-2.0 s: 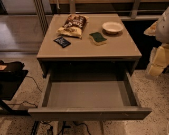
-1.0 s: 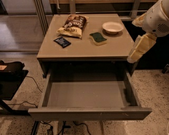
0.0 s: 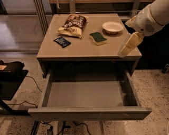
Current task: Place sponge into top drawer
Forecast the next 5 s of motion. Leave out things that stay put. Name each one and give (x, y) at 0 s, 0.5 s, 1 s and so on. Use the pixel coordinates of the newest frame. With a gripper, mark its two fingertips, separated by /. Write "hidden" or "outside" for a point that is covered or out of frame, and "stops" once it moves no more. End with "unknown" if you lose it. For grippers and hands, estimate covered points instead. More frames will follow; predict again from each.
robot gripper: (121, 55)/(126, 23) (113, 52)/(119, 23) (107, 48)/(115, 22) (103, 46)/(112, 24) (99, 45)/(110, 26) (96, 44)/(107, 27) (94, 44)/(105, 28) (91, 43)/(102, 29) (92, 43)/(101, 33) (94, 42)/(100, 36) (94, 42)/(100, 36)

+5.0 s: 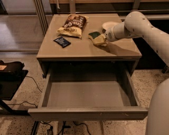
green and yellow sponge: (97, 38) (97, 38) (98, 36) (102, 32) (111, 37) (116, 50) (115, 73) (110, 75) (102, 79) (96, 81) (93, 82)
robot gripper: (94, 42)/(100, 36) (94, 43)/(101, 36) (95, 41)/(102, 34) (101, 38)/(107, 30) (111, 44)/(117, 34) (117, 57)/(123, 46) (117, 79)/(121, 68) (111, 81)/(116, 70) (103, 85)/(107, 75) (97, 87)/(101, 77) (93, 88)/(98, 78)

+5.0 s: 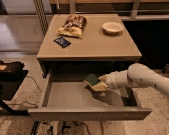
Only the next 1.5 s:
green and yellow sponge: (93, 82) (94, 86) stops
robot gripper: (93, 88)/(98, 78) (93, 92)/(98, 82) stops

